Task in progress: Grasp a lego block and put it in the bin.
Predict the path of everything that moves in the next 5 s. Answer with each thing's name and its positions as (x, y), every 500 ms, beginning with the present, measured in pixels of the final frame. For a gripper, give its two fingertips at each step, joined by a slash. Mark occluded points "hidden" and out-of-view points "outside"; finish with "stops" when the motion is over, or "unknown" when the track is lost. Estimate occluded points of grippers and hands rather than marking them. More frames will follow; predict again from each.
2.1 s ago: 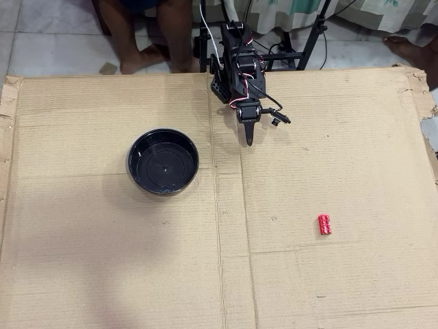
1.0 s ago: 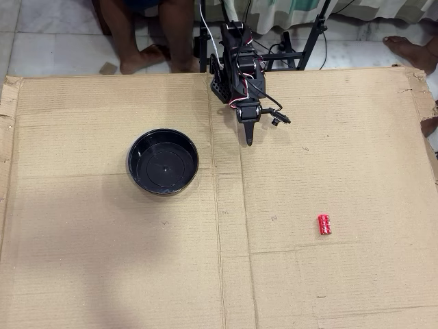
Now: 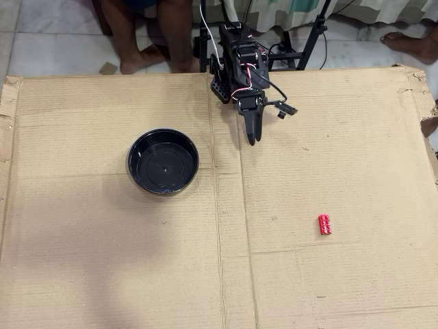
gripper: (257, 143)/(252, 146) (266, 138)/(253, 143) (278, 143)/(257, 150) (295, 150)/(271, 156) (312, 163)/(287, 168) (327, 187)/(302, 189) (343, 201)/(318, 204) (344, 211)/(321, 213) (343, 221)/(320, 223) (338, 233)/(330, 234) (338, 234)/(330, 235)

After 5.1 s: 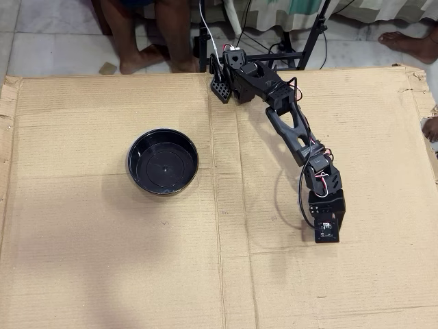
red lego block: hidden hidden (307, 226) (270, 215) (228, 194) (189, 172) (161, 146) (157, 141) (155, 173) (155, 181) (156, 182)
gripper: (337, 233)/(329, 234) (334, 229)/(325, 229) (317, 234)/(308, 235) (275, 222)/(266, 222) (234, 204)/(225, 202) (192, 182)/(183, 179) (163, 154)/(154, 150) (159, 150)/(151, 146) (161, 152)/(146, 144) (179, 163)/(163, 156) (224, 175)/(207, 172)

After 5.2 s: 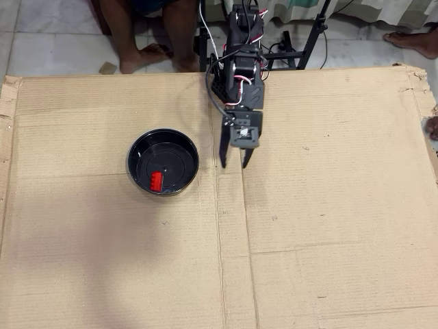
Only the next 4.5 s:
gripper: (242, 170)/(226, 169) (267, 151)/(251, 152) (262, 146)/(247, 148) (259, 148)/(248, 150) (256, 152)/(249, 154) (253, 150)/(250, 153) (250, 147)/(250, 151) (250, 148)/(252, 152) (250, 147)/(250, 147) (250, 147)/(250, 147)

